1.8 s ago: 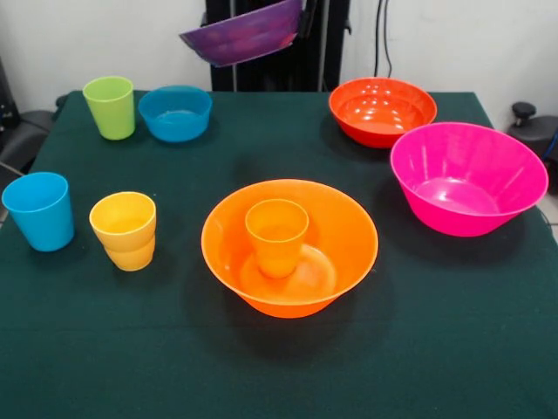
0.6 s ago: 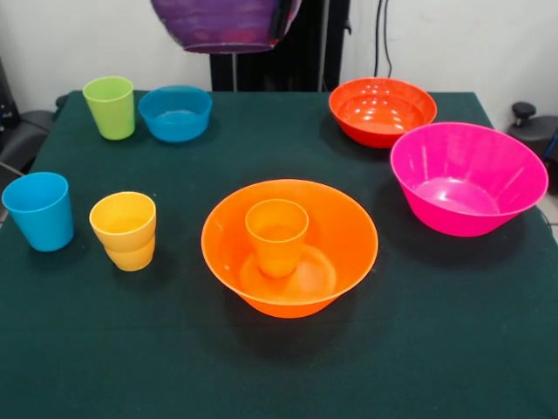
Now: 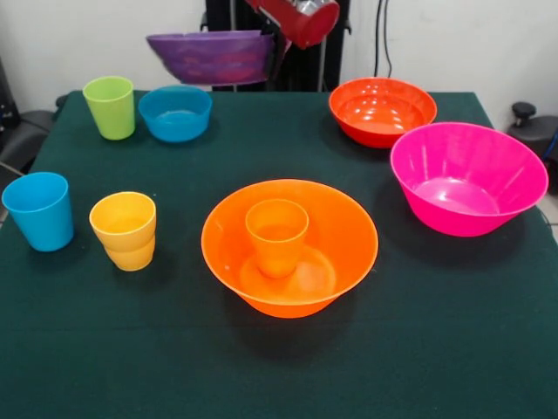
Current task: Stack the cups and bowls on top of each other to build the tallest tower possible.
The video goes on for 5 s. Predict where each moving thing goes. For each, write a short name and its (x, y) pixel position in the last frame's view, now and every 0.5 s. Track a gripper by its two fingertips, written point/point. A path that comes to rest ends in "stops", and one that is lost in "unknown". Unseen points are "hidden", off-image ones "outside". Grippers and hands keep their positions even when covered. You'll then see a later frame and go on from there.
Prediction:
purple bowl: (219, 57) (234, 61) (242, 48) (252, 86) (265, 125) (280, 117) (276, 103) (265, 108) (276, 145) (285, 169) (262, 111)
gripper: (264, 77)/(264, 77) (284, 90)/(284, 90) (291, 72)/(291, 72) (304, 112)/(304, 112) (314, 163)/(314, 163) (338, 154)/(338, 154) (331, 141)/(331, 141) (316, 149)/(316, 149) (328, 187)/(328, 187) (347, 221)/(347, 221) (314, 159)/(314, 159)

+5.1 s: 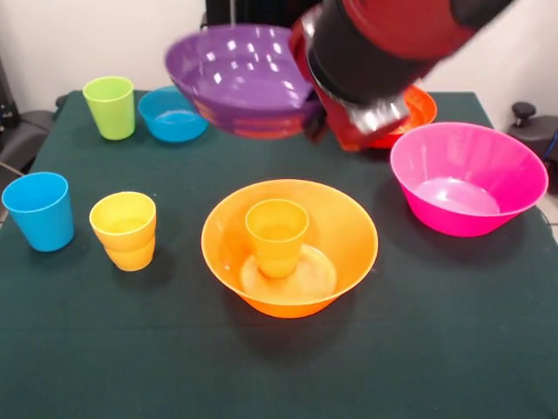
purple bowl: (249, 79) (231, 57) (246, 71) (245, 105) (249, 141) (261, 160) (273, 172) (276, 188) (256, 213) (222, 231) (221, 213)
gripper: (306, 138)/(306, 138) (290, 109)/(290, 109) (307, 120)/(307, 120) (305, 150)/(305, 150) (308, 185)/(308, 185) (316, 206)/(316, 206) (332, 216)/(332, 216) (334, 229)/(334, 229) (321, 256)/(321, 256) (276, 279)/(276, 279) (261, 271)/(261, 271)

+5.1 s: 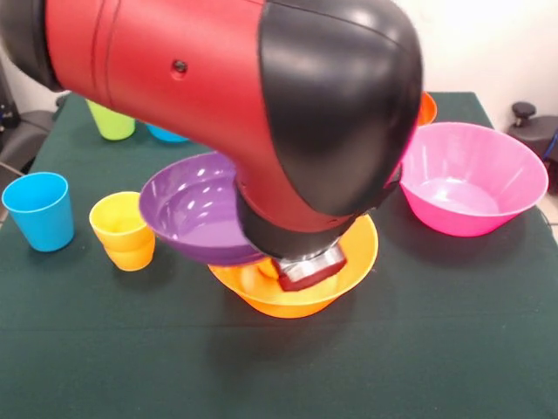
purple bowl: (223, 208) (250, 189) (288, 174) (306, 153) (278, 161) (270, 170) (272, 163) (269, 159) (266, 169) (269, 177) (275, 173)
gripper: (275, 254)/(275, 254) (304, 241)/(304, 241) (347, 225)/(347, 225) (346, 206)/(346, 206) (317, 219)/(317, 219) (307, 223)/(307, 223) (309, 212)/(309, 212) (302, 206)/(302, 206) (297, 216)/(297, 216) (300, 223)/(300, 223) (305, 211)/(305, 211)

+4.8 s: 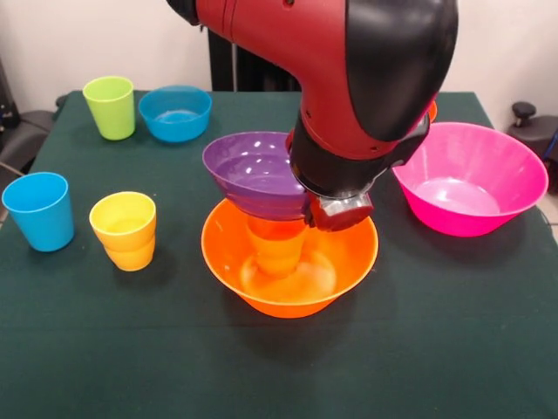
purple bowl: (276, 175) (272, 168) (268, 168) (270, 174) (278, 179) (279, 188) (281, 188) (282, 188) (282, 188) (279, 187) (274, 184)
gripper: (302, 221)/(302, 221) (301, 207)/(301, 207) (282, 208)/(282, 208) (281, 213)/(281, 213) (292, 218)/(292, 218) (300, 226)/(300, 226) (305, 238)/(305, 238) (308, 238)/(308, 238) (308, 238)/(308, 238) (306, 237)/(306, 237) (289, 234)/(289, 234)

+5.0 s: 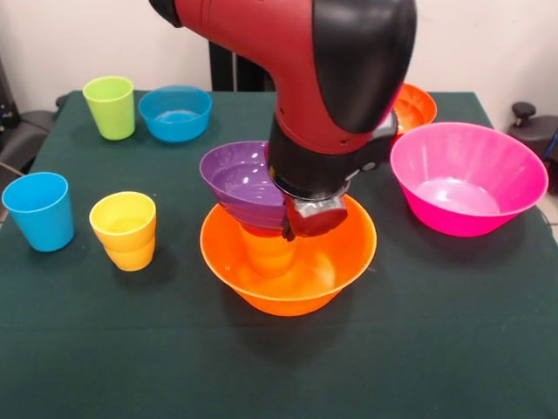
purple bowl: (273, 183) (263, 181) (255, 184) (254, 181) (257, 176) (266, 171) (270, 170) (268, 171) (257, 173) (239, 171) (233, 167)
orange cup: (269, 236) (263, 235) (260, 234) (259, 230) (252, 227) (255, 227) (256, 229) (255, 228) (253, 226) (259, 224) (266, 231)
large orange bowl: (288, 247) (283, 244) (278, 242) (277, 239) (274, 238) (276, 240) (276, 242) (276, 241) (274, 236) (283, 234) (290, 240)
gripper: (282, 233)/(282, 233) (262, 228)/(262, 228) (257, 230)/(257, 230) (259, 221)/(259, 221) (265, 210)/(265, 210) (280, 205)/(280, 205) (283, 203)/(283, 203) (279, 204)/(279, 204) (261, 206)/(261, 206) (247, 205)/(247, 205) (244, 200)/(244, 200)

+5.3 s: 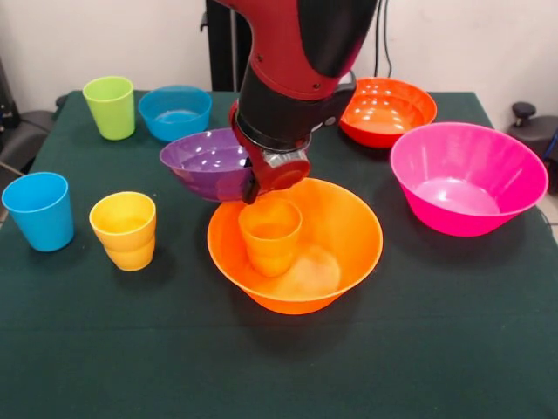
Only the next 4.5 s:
purple bowl: (229, 164) (226, 146) (229, 128) (232, 119) (229, 121) (222, 129) (215, 142) (220, 152) (230, 151) (235, 154)
gripper: (242, 197)/(242, 197) (247, 178)/(247, 178) (259, 155)/(259, 155) (260, 149)/(260, 149) (258, 154)/(258, 154) (244, 163)/(244, 163) (226, 178)/(226, 178) (242, 188)/(242, 188) (254, 184)/(254, 184) (259, 186)/(259, 186)

